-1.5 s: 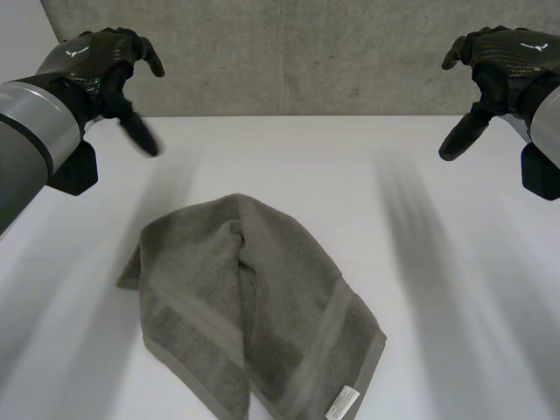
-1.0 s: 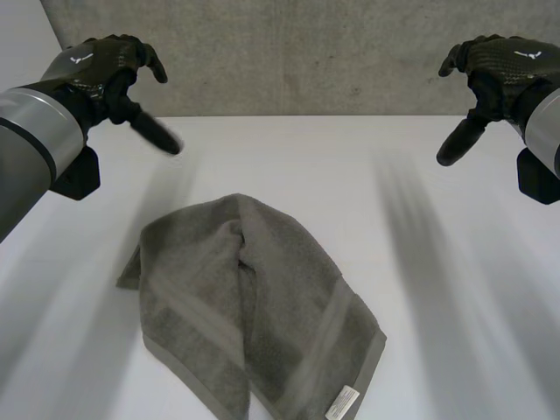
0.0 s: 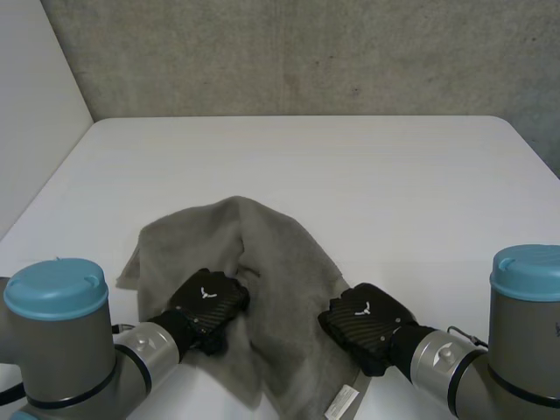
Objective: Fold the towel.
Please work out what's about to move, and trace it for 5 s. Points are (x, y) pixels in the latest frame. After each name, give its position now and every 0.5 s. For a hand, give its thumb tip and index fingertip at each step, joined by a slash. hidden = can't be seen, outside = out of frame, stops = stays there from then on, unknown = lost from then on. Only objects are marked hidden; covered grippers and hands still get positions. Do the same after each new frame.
gray towel: (254, 304) (234, 282) (214, 260) (216, 260) (232, 260) (245, 252) (251, 201) (257, 150) (265, 124) (279, 197) (284, 235)
left robot hand: (220, 349)/(242, 312) (189, 308)/(203, 271) (157, 268)/(165, 231) (144, 264)/(147, 227) (146, 266)/(151, 227) (150, 256)/(158, 220) (145, 182)/(149, 150) (140, 108)/(140, 80) (143, 68)/(141, 38) (178, 165)/(188, 105) (200, 198)/(212, 123)
right robot hand: (367, 371)/(325, 327) (322, 362)/(273, 299) (277, 354)/(222, 271) (260, 321)/(228, 278) (333, 265)/(313, 227) (391, 256)/(369, 191) outside outside outside (406, 234)/(382, 199) (400, 253)/(373, 196)

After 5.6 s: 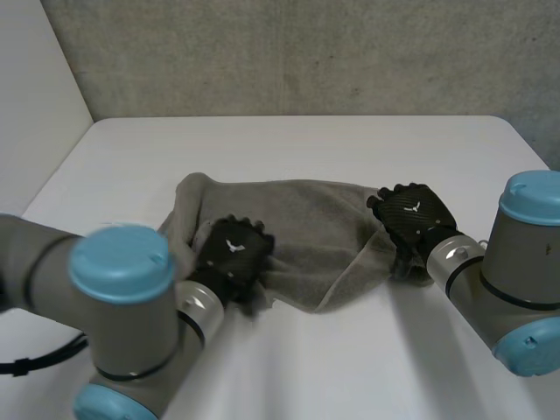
gray towel: (284, 241) (280, 241) (272, 240) (267, 245) (266, 246) (262, 243) (250, 224) (270, 120) (291, 17) (291, 157) (287, 202)
left robot hand: (254, 312)/(268, 262) (241, 302)/(264, 264) (202, 281)/(218, 252) (142, 279)/(155, 250) (138, 287)/(155, 259) (135, 276)/(151, 247) (117, 227)/(128, 203) outside outside (160, 158)/(171, 140) (152, 219)/(162, 191)
right robot hand: (399, 276)/(371, 207) (401, 280)/(371, 214) (402, 282)/(372, 221) (405, 286)/(374, 229) (398, 285)/(367, 226) (371, 274)/(344, 225) (381, 217)/(363, 188) outside outside (408, 176)/(389, 141) (425, 236)/(406, 202)

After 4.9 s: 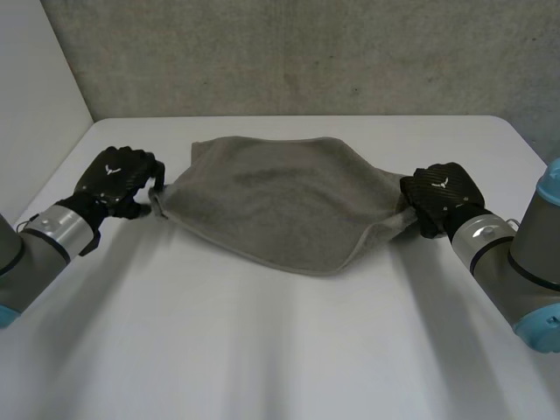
gray towel: (287, 201) (285, 206) (285, 207) (285, 207) (285, 207) (285, 207) (285, 207) (292, 177) (295, 130) (290, 67) (281, 130)
left robot hand: (148, 210)/(158, 190) (162, 241)/(170, 195) (128, 256)/(150, 222) (136, 245)/(146, 224) (130, 241)/(140, 220) (127, 240)/(138, 217) (127, 240)/(138, 217) (78, 149)/(89, 117) (41, 81)/(53, 42) outside outside
right robot hand: (426, 234)/(407, 199) (423, 243)/(403, 208) (419, 251)/(399, 215) (419, 251)/(399, 215) (420, 274)/(394, 225) (401, 268)/(368, 214) (398, 255)/(373, 223) (457, 158)/(435, 123) (501, 87)/(479, 45) outside outside

